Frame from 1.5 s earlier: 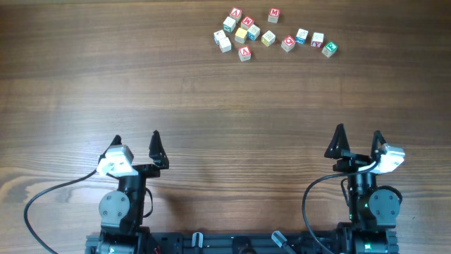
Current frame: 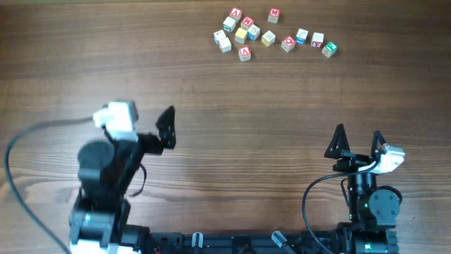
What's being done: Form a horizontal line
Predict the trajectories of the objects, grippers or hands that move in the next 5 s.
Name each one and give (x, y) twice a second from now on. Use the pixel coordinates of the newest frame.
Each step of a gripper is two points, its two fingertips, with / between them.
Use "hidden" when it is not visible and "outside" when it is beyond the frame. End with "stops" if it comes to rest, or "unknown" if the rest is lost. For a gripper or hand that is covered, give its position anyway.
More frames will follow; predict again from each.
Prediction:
white letter block: (225, 44) (225, 44) (225, 44) (225, 44) hidden hidden hidden hidden hidden (242, 99) (242, 99)
robot's left gripper: (134, 103)/(172, 107) (157, 73)/(192, 76) (177, 78)/(207, 77) (179, 32)/(212, 23) (214, 40)/(242, 37) (212, 46)/(236, 41) (226, 46)/(233, 45) (237, 74)/(244, 74) (240, 97)/(248, 98) (237, 32)/(273, 37) (234, 26)/(263, 25)

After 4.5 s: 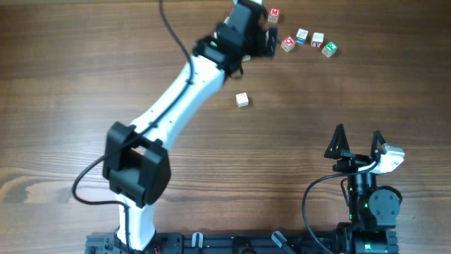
red letter A block: (245, 54) (245, 54) hidden hidden hidden hidden hidden (252, 102) (252, 102) (252, 102) (266, 103)
robot's left gripper: (237, 32)/(273, 37) (234, 26)/(263, 25) (240, 53)/(263, 50) (249, 52)/(254, 51) (262, 75)/(269, 74) (258, 95)/(265, 92) (243, 104)/(266, 101) (240, 66)/(280, 62) (193, 83)/(194, 83) (226, 96)/(226, 96) (217, 102)/(246, 102)
robot's right gripper: (340, 125)/(374, 131) (340, 125)/(374, 131) (340, 125)/(374, 131) (340, 125)/(374, 131) (340, 125)/(374, 131) (340, 125)/(374, 131) (340, 125)/(374, 131) (340, 125)/(374, 131) (333, 126)/(340, 133) (318, 111)/(336, 113) (301, 71)/(323, 85)

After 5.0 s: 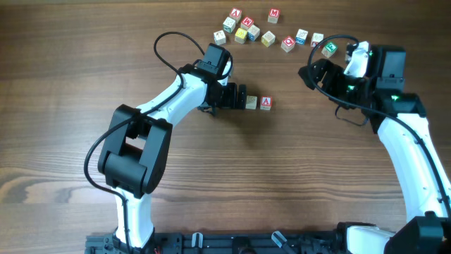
cream block with yellow side: (268, 38) (268, 38) (268, 38) (268, 38) hidden (266, 39) (275, 32) (287, 85) (285, 110) stops
robot's right gripper: (301, 71)/(323, 85) (320, 39)/(337, 50) (279, 12)/(295, 19) (262, 23)/(280, 24) (255, 44)/(274, 36) (261, 46)/(271, 41) (269, 38)/(276, 36) (285, 87)/(294, 87) (281, 106)/(289, 108) (272, 102)/(294, 107) (328, 78)/(361, 99)

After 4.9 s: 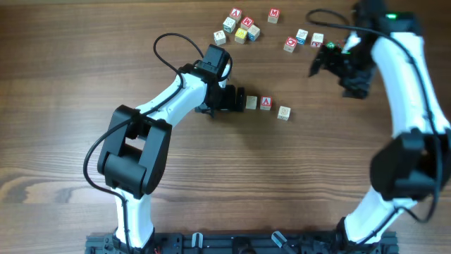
cream block with yellow side: (284, 113) (284, 113) (284, 113) (281, 111) (280, 110) (280, 110) (279, 109) (277, 109) (275, 109) (272, 109) (268, 111)
robot's left gripper: (214, 105)/(243, 105) (214, 105)/(243, 105) (214, 105)/(243, 105) (214, 105)/(243, 105) (214, 105)/(244, 105) (228, 97)/(228, 97) (230, 94)/(230, 94) (201, 100)/(201, 100) (201, 100)/(204, 98) stops
robot's right gripper: (312, 75)/(343, 93) (342, 113)/(351, 119) (294, 122)/(294, 122) (289, 118)/(289, 118) (288, 112)/(289, 113) (289, 113)/(290, 114) (288, 111)/(290, 113) (283, 103)/(284, 104) (281, 100)/(282, 100) (276, 101)/(277, 101) (275, 100)/(275, 100)

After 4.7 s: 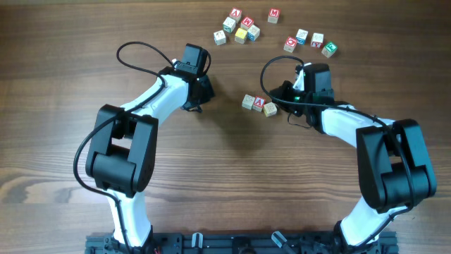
white letter block: (248, 102) (247, 101) (247, 101) (247, 101) (247, 101) (245, 102) (242, 105) stops
red letter A block: (259, 104) (257, 106) (256, 107) (255, 108) (254, 108) (254, 109) stops
cream block with yellow side: (270, 109) (266, 112) (264, 114) (262, 115) stops
robot's left gripper: (201, 98)/(204, 96) (201, 98)/(204, 97) (201, 98)/(204, 97) (201, 98)/(204, 97) (201, 98)/(204, 97) (198, 102)/(209, 97) (195, 104)/(212, 98) (199, 101)/(199, 101) (226, 84)/(226, 84) (239, 91)/(239, 92) (239, 94)/(239, 94)
robot's right gripper: (270, 93)/(270, 94) (274, 104)/(274, 104) (262, 100)/(262, 101) (261, 100)/(261, 100) (261, 98)/(262, 99) (253, 95)/(254, 96) (246, 96)/(246, 96) (267, 89)/(267, 89) (286, 126)/(286, 126) (273, 126)/(273, 126) (265, 119)/(265, 119)

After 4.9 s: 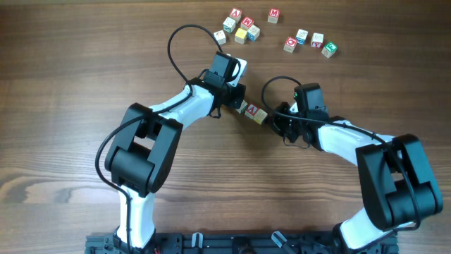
white letter block: (241, 107) (238, 106) (235, 105) (233, 105) (232, 105) (230, 104) (228, 104) stops
red letter A block: (252, 111) (248, 108) (245, 106) (243, 105) (242, 105) (241, 104) (239, 104) stops
cream block with yellow side: (260, 116) (258, 112) (256, 107) (254, 106) (253, 105) (251, 105) (249, 105) stops
robot's left gripper: (239, 93)/(239, 93) (237, 95)/(237, 95) (232, 97)/(232, 97) (204, 93)/(215, 93) (190, 98)/(214, 97) (194, 100)/(194, 100) (193, 101)/(193, 101) (176, 108)/(178, 106) (175, 107)/(182, 104) (163, 111)/(190, 97) (162, 111)/(191, 99)
robot's right gripper: (267, 120)/(267, 120) (264, 117)/(264, 118) (263, 111)/(264, 111) (259, 105)/(260, 106) (259, 104)/(260, 104) (258, 104)/(259, 105) (260, 105)/(261, 105) (257, 108)/(257, 108) (254, 104)/(254, 104) (266, 92)/(267, 92) (269, 105)/(269, 106)

